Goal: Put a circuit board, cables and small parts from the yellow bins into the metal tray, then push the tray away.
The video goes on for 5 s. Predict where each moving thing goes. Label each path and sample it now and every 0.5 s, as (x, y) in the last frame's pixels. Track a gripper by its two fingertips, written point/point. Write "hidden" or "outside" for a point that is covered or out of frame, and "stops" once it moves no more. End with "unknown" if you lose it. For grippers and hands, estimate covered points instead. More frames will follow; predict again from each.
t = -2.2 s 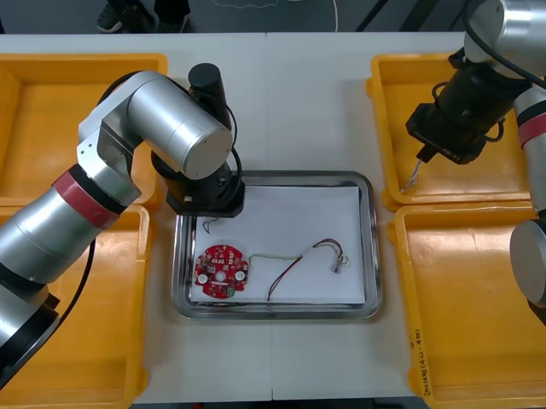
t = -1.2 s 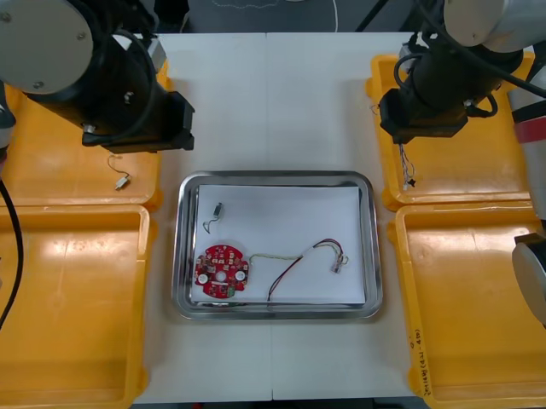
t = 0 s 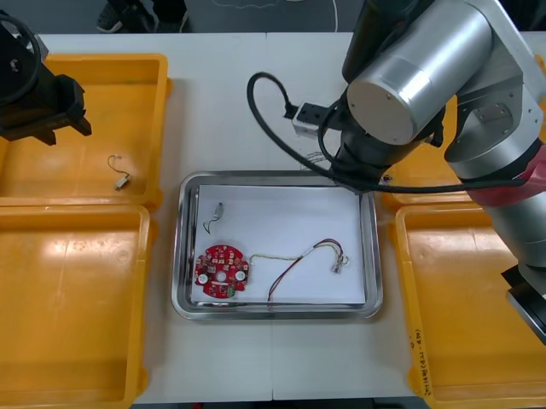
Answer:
twisted blue and white cable: (346, 167) (329, 185) (312, 203) (307, 212) (306, 218) stops
small silver motor with wires: (119, 175) (119, 175) (119, 175) (119, 175) (119, 175) (119, 175) (119, 175) (118, 174) (115, 166) (102, 150) (115, 139)
robot's left gripper: (92, 133)/(61, 141) (95, 143)/(66, 146) (115, 150)/(88, 153) (132, 161)/(106, 163) (136, 170)/(110, 172) (138, 180)/(113, 181) (140, 182)/(115, 184) (130, 183)/(124, 183) (124, 173)/(118, 174) (107, 156)/(101, 156) (119, 133)/(112, 133)
robot's right gripper: (349, 171)/(349, 170) (330, 182)/(330, 182) (311, 205)/(311, 204) (307, 212)/(307, 212) (306, 224)/(307, 200) (313, 220)/(315, 195) (332, 197)/(338, 171) (357, 183)/(373, 160) (377, 191)/(398, 174) (422, 222)/(446, 209) (445, 237)/(472, 230)

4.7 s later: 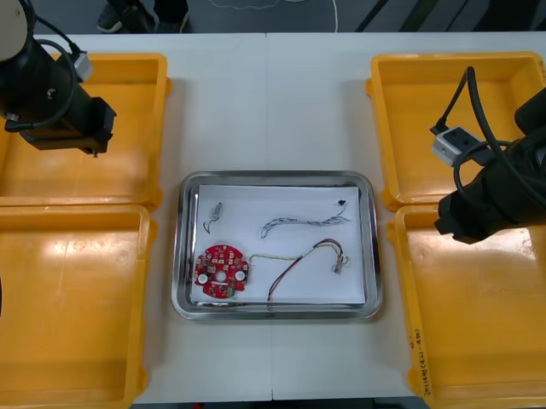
small silver motor with wires: (96, 143) (127, 136) (162, 150) (197, 168) (219, 188) (225, 199) (227, 205) (229, 210) stops
robot's left gripper: (107, 149)/(100, 149) (134, 134)/(127, 136) (174, 156)/(167, 157) (211, 170)/(204, 171) (233, 197)/(226, 197) (250, 205)/(243, 205) (248, 212)/(242, 213) (256, 214)/(229, 217) (248, 197)/(218, 200) (196, 175)/(165, 180) (140, 177)/(109, 185)
robot's right gripper: (436, 230)/(460, 216) (451, 245)/(480, 241) (466, 245)/(496, 244) (470, 241)/(500, 242) (463, 243)/(493, 244) stops

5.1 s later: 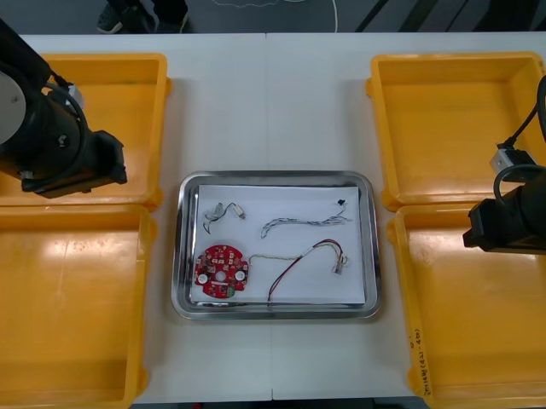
robot's left gripper: (128, 180)/(97, 188) (77, 190)/(45, 197) (49, 219)/(17, 220) (36, 231)/(3, 232) (33, 230)/(1, 231) stops
robot's right gripper: (462, 244)/(492, 246) (456, 253)/(483, 247) (432, 267)/(455, 251) (392, 279)/(410, 255) (350, 276)/(366, 253) (327, 288)/(341, 261) (301, 307)/(312, 278) (286, 312)/(295, 283) (271, 317)/(276, 287) (271, 324)/(273, 294) (269, 329)/(270, 300)

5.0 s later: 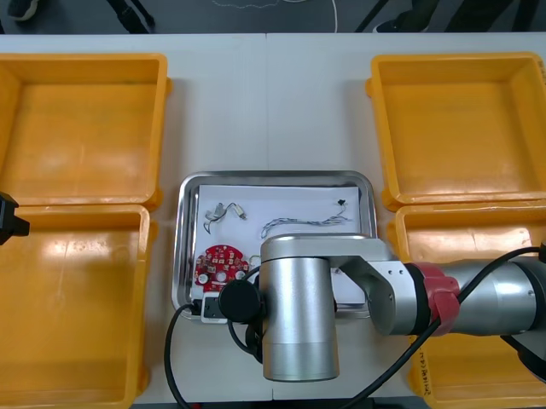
metal tray lined with white paper: (276, 245) (276, 245) (276, 245) (276, 246) (274, 240) (273, 229) (271, 216) (270, 201) (273, 181) (272, 166) (268, 152)
round red circuit board: (221, 271) (221, 271) (221, 271) (221, 272) (219, 266) (218, 256) (216, 244) (215, 225) (219, 206) (220, 189) (216, 178)
red, black and yellow cable: (301, 262) (301, 262) (301, 262) (301, 265) (299, 258) (297, 247) (295, 233) (293, 217) (296, 197) (294, 181) (289, 167)
twisted blue and white cable: (305, 220) (305, 220) (305, 220) (305, 222) (303, 216) (301, 206) (299, 193) (299, 179) (300, 161) (299, 147) (293, 133)
small silver motor with wires: (214, 216) (214, 216) (214, 216) (214, 217) (212, 212) (211, 203) (209, 192) (210, 176) (214, 158) (216, 143) (209, 134)
small silver motor with wires: (229, 211) (229, 211) (229, 211) (230, 213) (228, 208) (227, 199) (224, 187) (225, 172) (229, 155) (230, 140) (224, 130)
robot's right gripper: (269, 329)/(270, 300) (273, 334)/(273, 305) (271, 332)/(271, 305) (270, 323)/(270, 312) (269, 315)/(269, 305) (268, 303)/(268, 294) (268, 288)/(268, 279) (266, 269)/(266, 261) (271, 249)/(271, 241) (270, 232)/(270, 224) (266, 217)/(266, 209)

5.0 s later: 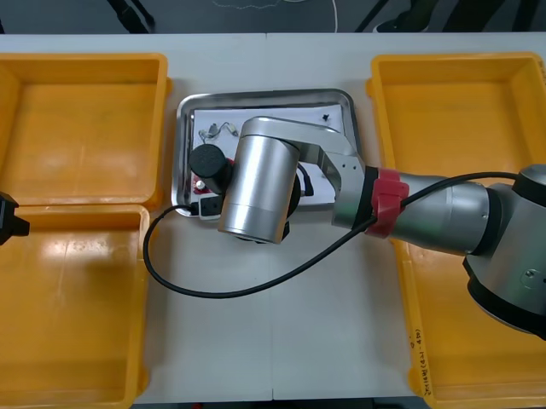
metal tray lined with white paper: (268, 152) (271, 138) (273, 125) (270, 117) (268, 108) (269, 100) stops
round red circuit board: (216, 178) (220, 163) (223, 149) (220, 140) (219, 131) (220, 124) stops
red, black and yellow cable: (289, 167) (292, 154) (294, 141) (291, 131) (289, 122) (290, 115) stops
twisted blue and white cable: (293, 133) (296, 120) (300, 108) (296, 100) (294, 90) (293, 83) stops
small silver motor with wires: (209, 134) (213, 119) (220, 104) (216, 97) (214, 89) (213, 82) stops
small silver motor with wires: (224, 130) (228, 116) (234, 102) (231, 95) (228, 86) (227, 80) stops
robot's right gripper: (266, 217)/(266, 209) (270, 201)/(270, 194) (269, 186)/(270, 179) (266, 177)/(266, 170) (263, 166)/(263, 159) (264, 156)/(264, 150) (265, 152)/(265, 146) (265, 159)/(264, 138) (267, 159)/(265, 133) (259, 164)/(258, 138) (259, 158)/(262, 132)

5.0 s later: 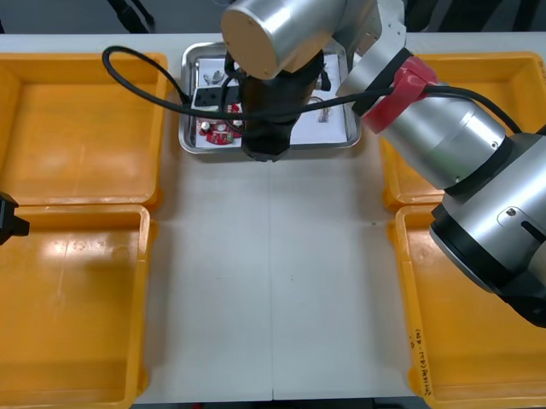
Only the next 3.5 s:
robot's right gripper: (259, 158)/(262, 132) (271, 174)/(279, 146) (303, 205)/(316, 180) (343, 232)/(361, 209) (380, 243)/(403, 228) (421, 236)/(449, 229) (455, 231)/(485, 229) (473, 237)/(504, 237)

